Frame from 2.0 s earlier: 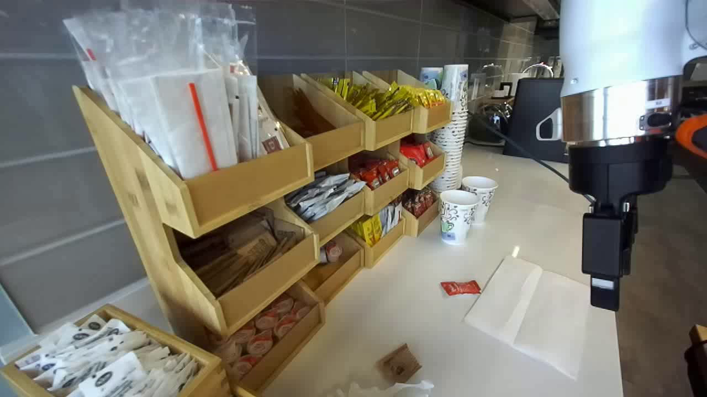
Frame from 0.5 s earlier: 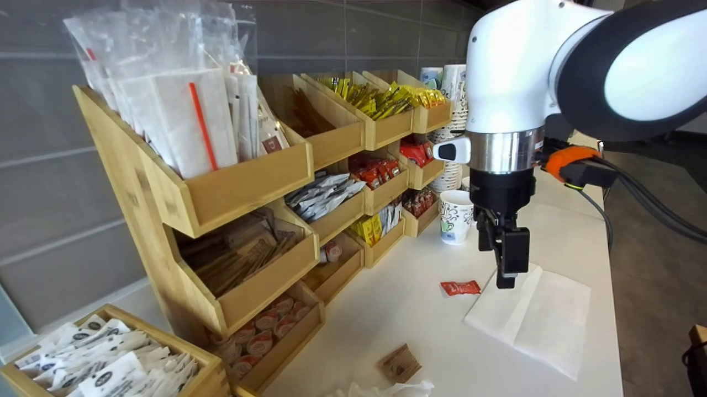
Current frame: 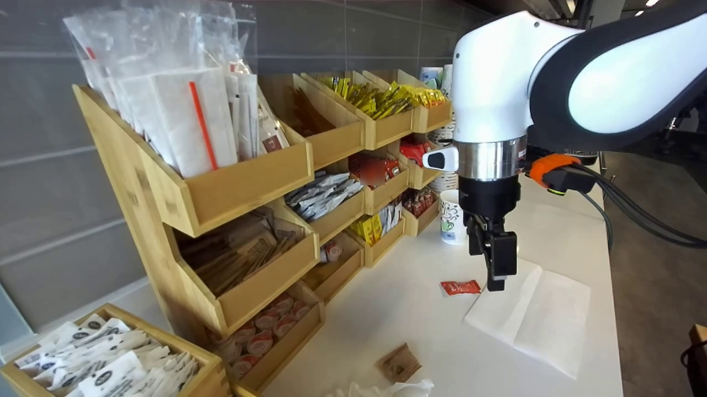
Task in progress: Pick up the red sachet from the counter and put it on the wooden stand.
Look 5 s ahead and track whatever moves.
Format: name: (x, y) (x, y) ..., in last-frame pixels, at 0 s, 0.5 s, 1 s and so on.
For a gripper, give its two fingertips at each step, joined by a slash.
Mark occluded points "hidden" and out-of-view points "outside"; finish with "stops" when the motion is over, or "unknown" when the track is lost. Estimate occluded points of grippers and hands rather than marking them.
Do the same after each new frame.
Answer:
gripper: (476, 254)/(493, 287) (459, 247)/(474, 277) (452, 263)/(464, 285) (442, 269)/(456, 294) (442, 274)/(451, 293) (442, 278)/(446, 286) (441, 276)/(447, 288) (444, 281)/(444, 281) (442, 275)/(442, 275) (444, 263)/(448, 273) (451, 262)/(457, 280)

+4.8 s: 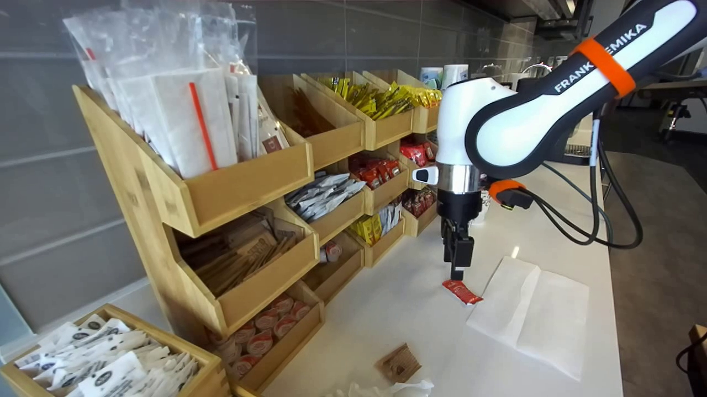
red sachet: (462, 291) (462, 290) (463, 291) (464, 293) (463, 293) (462, 293) (460, 293) (453, 273) (450, 243) (430, 212) (418, 194)
gripper: (450, 261)/(456, 278) (451, 270)/(455, 280) (453, 277)/(453, 277) (450, 276)/(452, 282) (450, 273)/(457, 289) (456, 283)/(457, 287) (454, 283)/(454, 283) (449, 259)/(449, 259) (448, 229)/(449, 229) (431, 196)/(431, 196) (427, 191)/(427, 191)

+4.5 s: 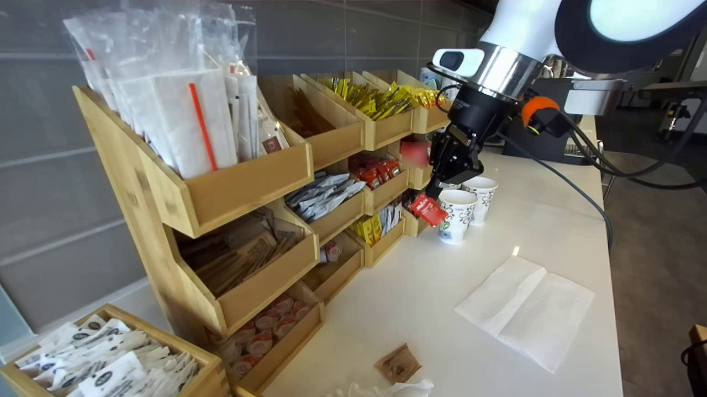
red sachet: (429, 210) (417, 193) (405, 176) (394, 161) (391, 166) (387, 169) (382, 169) (377, 170) (373, 172) stops
gripper: (431, 195)/(431, 195) (425, 190)/(425, 190) (408, 158)/(408, 158) (400, 146)/(400, 147) (397, 154)/(397, 155) (391, 155)/(391, 155) (386, 156)/(387, 156) (381, 157)/(381, 158) (378, 159)/(379, 159) (377, 162)/(384, 174) (382, 161)/(402, 189)

